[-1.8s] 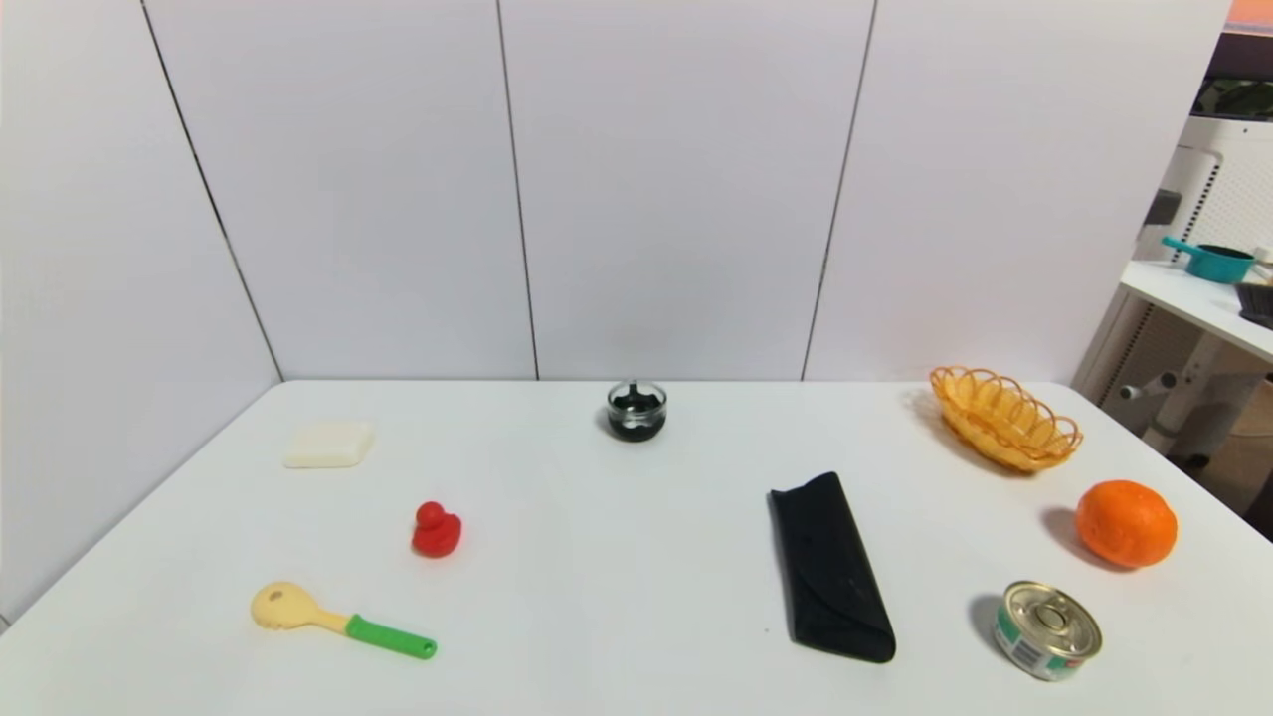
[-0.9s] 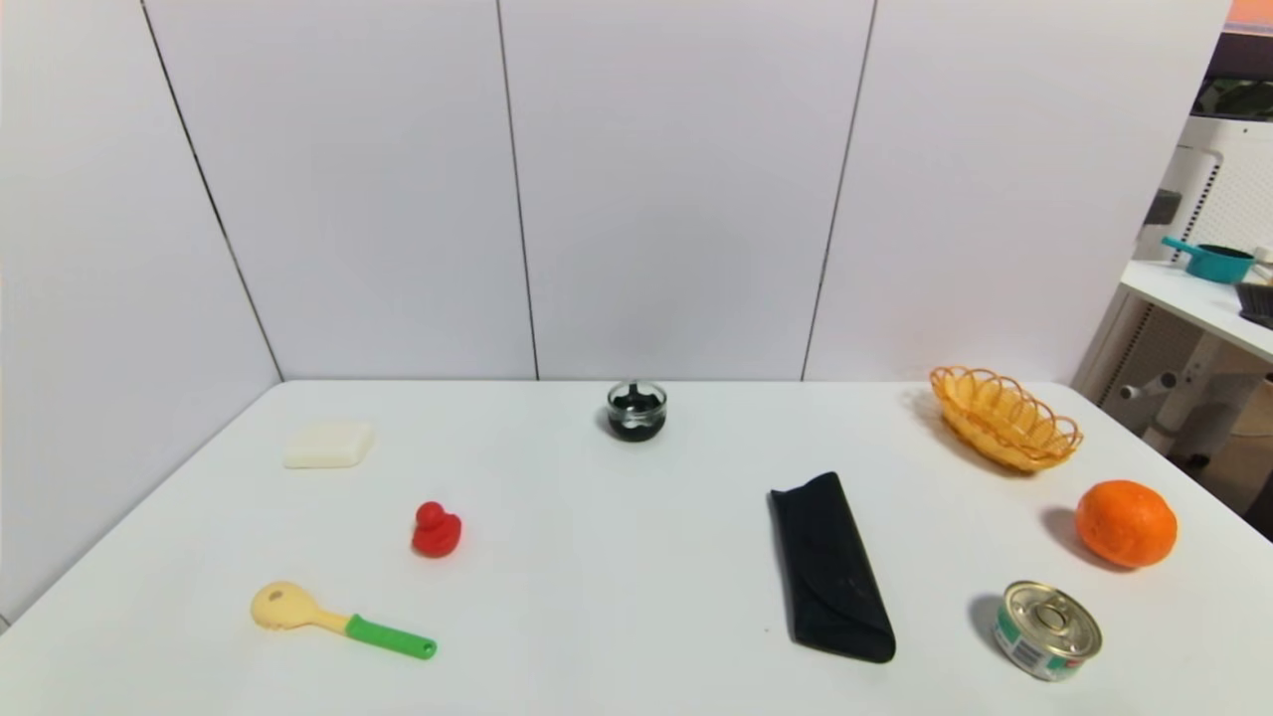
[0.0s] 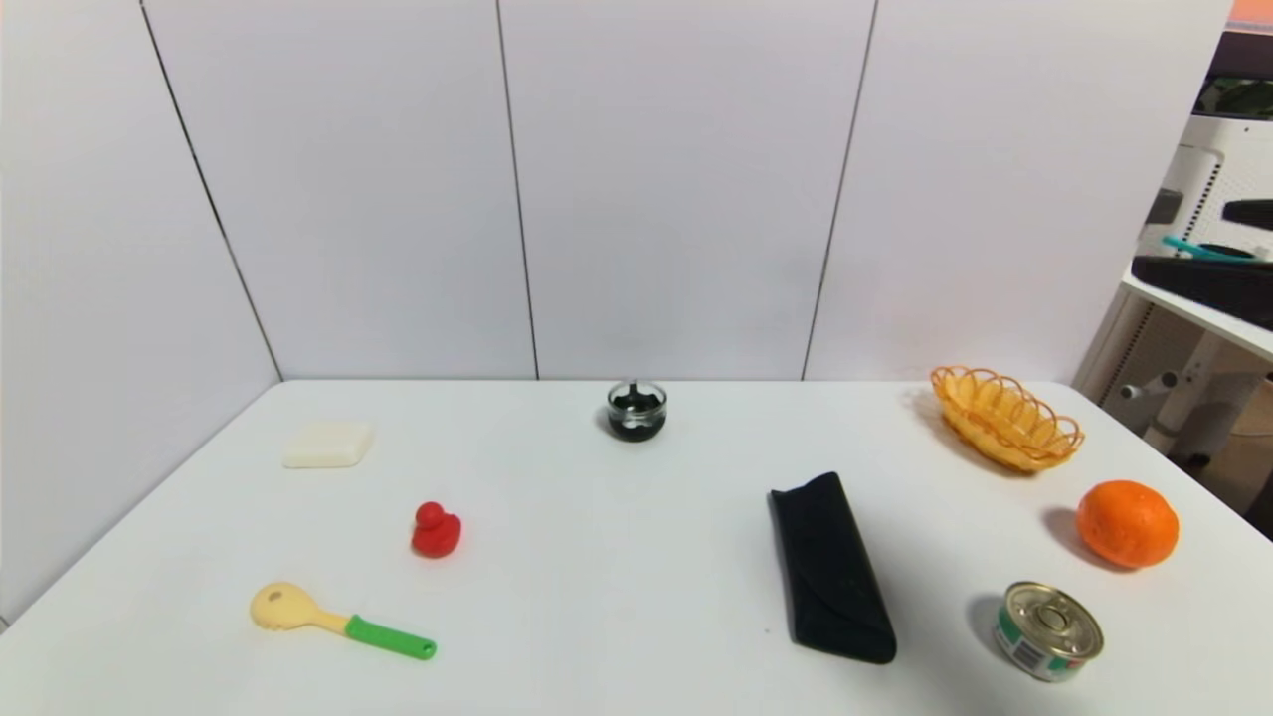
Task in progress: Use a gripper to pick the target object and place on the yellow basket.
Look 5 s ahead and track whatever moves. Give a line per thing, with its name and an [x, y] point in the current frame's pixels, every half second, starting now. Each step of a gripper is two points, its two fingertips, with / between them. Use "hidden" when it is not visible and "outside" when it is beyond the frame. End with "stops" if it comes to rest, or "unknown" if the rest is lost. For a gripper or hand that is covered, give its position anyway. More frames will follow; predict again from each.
black robot gripper: [1132, 266]/[1221, 209] [1084, 512]/[1110, 407] [1051, 587]/[1047, 487] [1018, 610]/[1011, 510] [1025, 645]/[1008, 539] [1029, 659]/[1012, 551] [1029, 667]/[1011, 559] [1027, 677]/[1007, 569] [1024, 677]/[1005, 574] [1021, 678]/[1003, 580] [1017, 664]/[1006, 593]

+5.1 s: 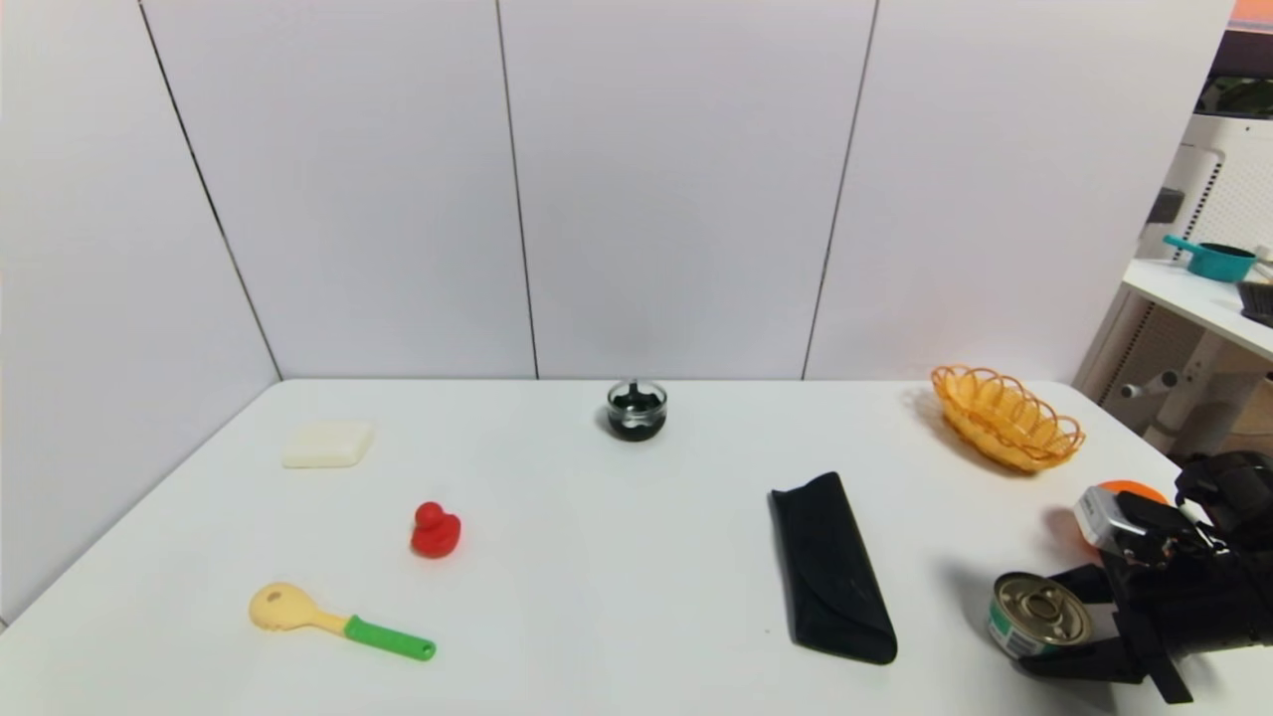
small tin can with green label: [1038, 619] [1040, 617] [1030, 534] [1018, 445] [1006, 356] [995, 379] [983, 402] stops
black robot gripper: [1016, 662]/[1006, 595] [1020, 660]/[1008, 593] [1006, 569]/[1002, 515] [990, 472]/[995, 431] [975, 374]/[989, 348] [969, 392]/[986, 365] [963, 410]/[983, 382] [994, 329]/[1027, 301] [1077, 295]/[1126, 256] [1197, 496]/[1246, 440] outside

